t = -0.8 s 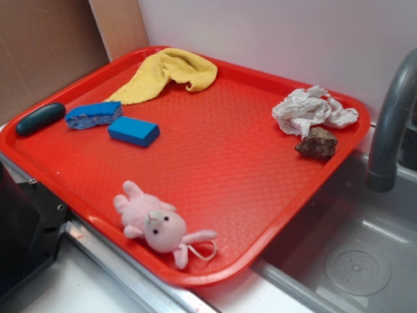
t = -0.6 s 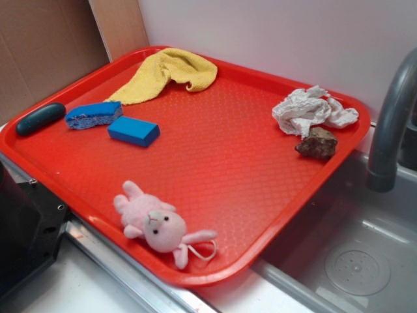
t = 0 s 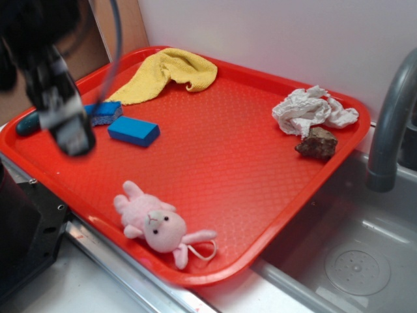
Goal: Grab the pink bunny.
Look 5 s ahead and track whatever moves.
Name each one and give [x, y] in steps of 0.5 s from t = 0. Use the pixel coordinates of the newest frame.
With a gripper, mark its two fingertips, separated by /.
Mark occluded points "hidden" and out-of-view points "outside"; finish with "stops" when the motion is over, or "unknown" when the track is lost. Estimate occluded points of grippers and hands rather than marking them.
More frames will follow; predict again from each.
pink plush bunny: [156, 224] [156, 224] [156, 224] [155, 220] [155, 204] [166, 193] [176, 201] [180, 205] [180, 205] [198, 199] [137, 137]
robot's right gripper: [67, 98]/[74, 124] [103, 151]/[90, 198] [117, 167]/[105, 216] [132, 202]/[131, 251] [130, 196]/[140, 236] [136, 191]/[145, 212] [112, 142]/[119, 150] [80, 75]/[87, 83] [145, 157]/[155, 189] [184, 202]/[196, 230] [124, 150]/[137, 168]

